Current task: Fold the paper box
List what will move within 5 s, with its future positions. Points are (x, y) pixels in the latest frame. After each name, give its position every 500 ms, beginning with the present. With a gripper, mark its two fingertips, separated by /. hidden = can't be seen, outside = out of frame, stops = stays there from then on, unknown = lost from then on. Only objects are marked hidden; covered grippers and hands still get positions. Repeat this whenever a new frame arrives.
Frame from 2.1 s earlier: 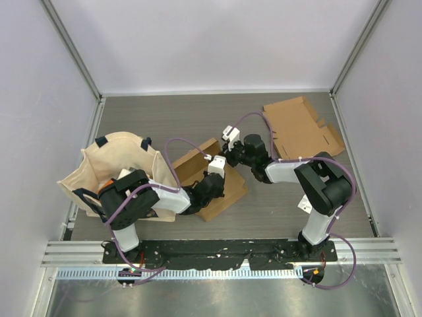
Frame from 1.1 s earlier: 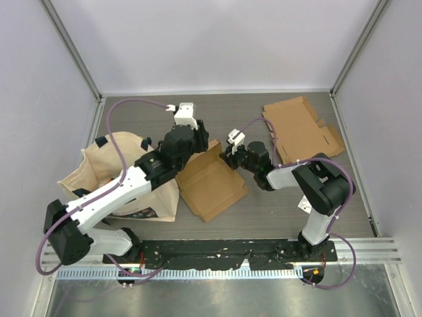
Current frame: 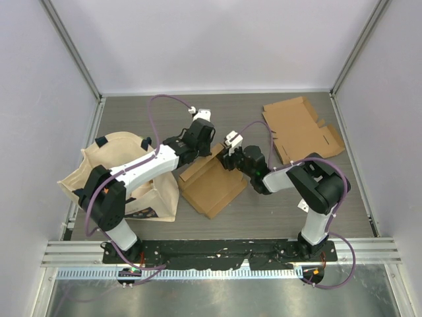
brown cardboard box: (212, 181) (212, 179) (211, 178) (210, 177) (210, 177) (207, 172) (203, 166) (202, 166) (205, 166) (209, 163) (223, 170)
robot's left gripper: (204, 147)/(207, 147) (203, 147)/(206, 147) (199, 146)/(202, 146) (189, 137)/(200, 137) (205, 156)/(215, 162) (215, 192)/(226, 204) (223, 183)/(234, 196) (227, 182)/(232, 188) (231, 174)/(231, 175) (227, 140)/(227, 140) (222, 134)/(223, 134)
robot's right gripper: (216, 155)/(220, 152) (215, 151)/(216, 150) (213, 149)/(214, 148) (227, 162)/(241, 157) (239, 178)/(248, 177) (241, 175)/(241, 175) (242, 173)/(242, 173) (241, 175)/(241, 175) (247, 148)/(263, 152) (286, 132)/(307, 142) (290, 164)/(312, 176)

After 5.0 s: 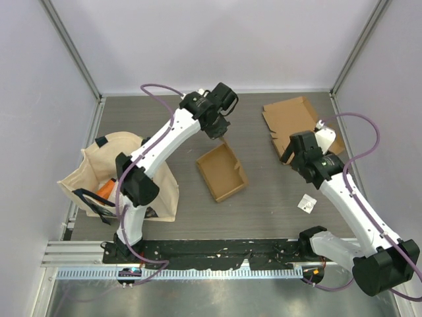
brown cardboard box: (222, 171) (229, 163) (231, 162) (230, 163) (228, 165) (225, 163) (221, 161) (217, 159) (214, 160) (213, 159) (215, 154)
small white packet: (307, 203) (307, 203) (307, 203) (306, 203) (305, 200) (247, 186) (227, 186) (202, 188) stops
robot's left gripper: (221, 135)/(222, 135) (220, 129)/(220, 128) (222, 136)/(222, 136) (221, 136)/(222, 136) (220, 133)/(220, 133) (217, 131)/(217, 131) (216, 130)/(216, 130) (211, 128)/(212, 128) (208, 128)/(209, 127) (206, 131)/(210, 125) (181, 142)/(199, 133)
robot's right gripper: (289, 158)/(311, 169) (302, 188)/(321, 203) (301, 192)/(317, 209) (296, 197)/(310, 210) (300, 200)/(302, 202) (274, 186)/(275, 186) (220, 192)/(225, 190) (224, 171)/(240, 164) (239, 173)/(257, 168) (234, 161)/(249, 154) (236, 147)/(241, 144)

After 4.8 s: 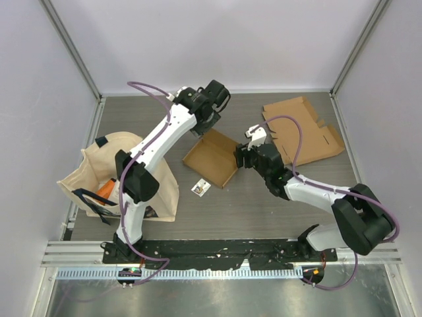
brown cardboard box: (213, 158) (218, 150) (227, 140) (230, 139) (230, 140) (230, 141) (229, 144) (228, 143) (226, 143) (230, 145) (233, 147)
small white packet: (201, 188) (201, 188) (201, 188) (200, 189) (199, 190) (215, 168) (227, 166) (228, 166) (228, 166) (237, 162) (245, 162)
robot's left gripper: (200, 133)/(210, 122) (182, 155)/(200, 155) (206, 185)/(219, 197) (194, 178)/(209, 187) (199, 186)/(206, 190) (207, 170)/(214, 173) (215, 137)/(233, 143) (196, 109)/(214, 113) (207, 116)/(217, 122) (213, 124)/(214, 124) (215, 126)/(215, 126)
robot's right gripper: (234, 152)/(248, 147) (238, 146)/(240, 144) (248, 138)/(249, 138) (253, 138)/(253, 137) (252, 139)/(253, 138) (252, 139)/(253, 139) (251, 142)/(252, 141) (250, 140)/(250, 139) (249, 140)/(249, 140) (250, 141)/(252, 139) (257, 138)/(270, 135)

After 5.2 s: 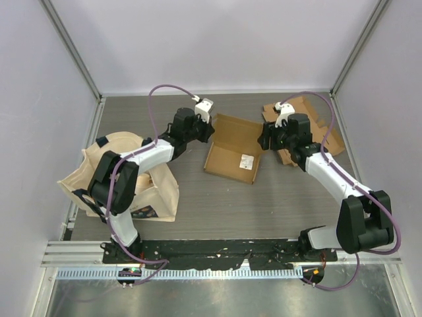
brown cardboard box: (234, 148) (235, 147) (235, 147) (235, 145) (233, 144) (233, 150) (232, 159) (233, 162) stops
robot's left gripper: (214, 129)/(214, 130) (213, 129)/(213, 129) (213, 124)/(216, 126) (215, 122)/(215, 123) (211, 120)/(211, 120) (212, 132)/(212, 132) (211, 141)/(211, 141) (211, 149)/(211, 149) (210, 152)/(210, 152) stops
robot's right gripper: (259, 140)/(272, 137) (266, 139)/(266, 139) (266, 139)/(266, 139) (265, 138)/(265, 138) (258, 133)/(258, 134) (261, 142)/(261, 142) (261, 152)/(261, 152) (260, 157)/(260, 157) (258, 165)/(266, 167) (252, 179)/(265, 180) (225, 147)/(229, 150)

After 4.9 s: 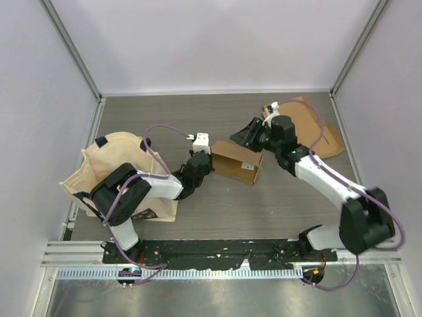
brown cardboard box: (236, 162) (238, 163) (235, 164) (233, 165) (229, 168) (229, 168) (231, 168) (234, 167) (239, 164) (239, 161) (235, 169)
robot's left gripper: (209, 153)/(209, 153) (199, 161)/(212, 163) (209, 146)/(217, 147) (219, 158)/(223, 158) (212, 156)/(225, 156) (200, 150)/(215, 148) (199, 159)/(215, 157) (206, 165)/(220, 162) (216, 162)/(223, 159) (219, 161)/(223, 157) (210, 166)/(214, 161)
robot's right gripper: (230, 138)/(236, 141) (219, 148)/(222, 151) (222, 159)/(224, 161) (233, 169)/(236, 170) (241, 181)/(248, 183) (252, 171)/(259, 174) (257, 169)/(259, 171) (260, 168)/(262, 170) (263, 165)/(266, 169) (242, 159)/(260, 154) (225, 187)/(236, 168)

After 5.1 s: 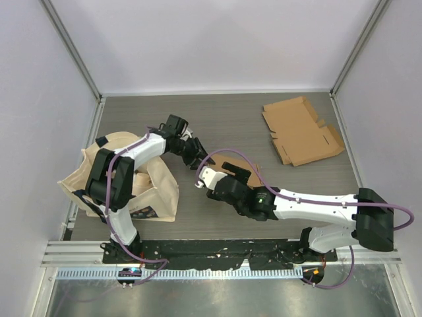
brown cardboard box: (234, 172) (235, 172) (238, 175) (243, 177) (240, 185) stops
robot's left gripper: (209, 168)/(214, 163) (209, 169)/(213, 163) (203, 165)/(213, 156) (192, 148)/(201, 147) (206, 152)/(212, 154) (213, 160)/(219, 162) (217, 161)/(219, 162) (219, 163)/(220, 163) (217, 165)/(218, 165) stops
robot's right gripper: (225, 184)/(236, 166) (225, 183)/(234, 166) (231, 177)/(235, 170) (235, 175)/(240, 168) (233, 185)/(238, 179) (234, 187)/(238, 180) (234, 187)/(238, 181) (234, 186)/(239, 180) (234, 186)/(239, 180) (233, 181)/(248, 171) (262, 181)/(274, 180)

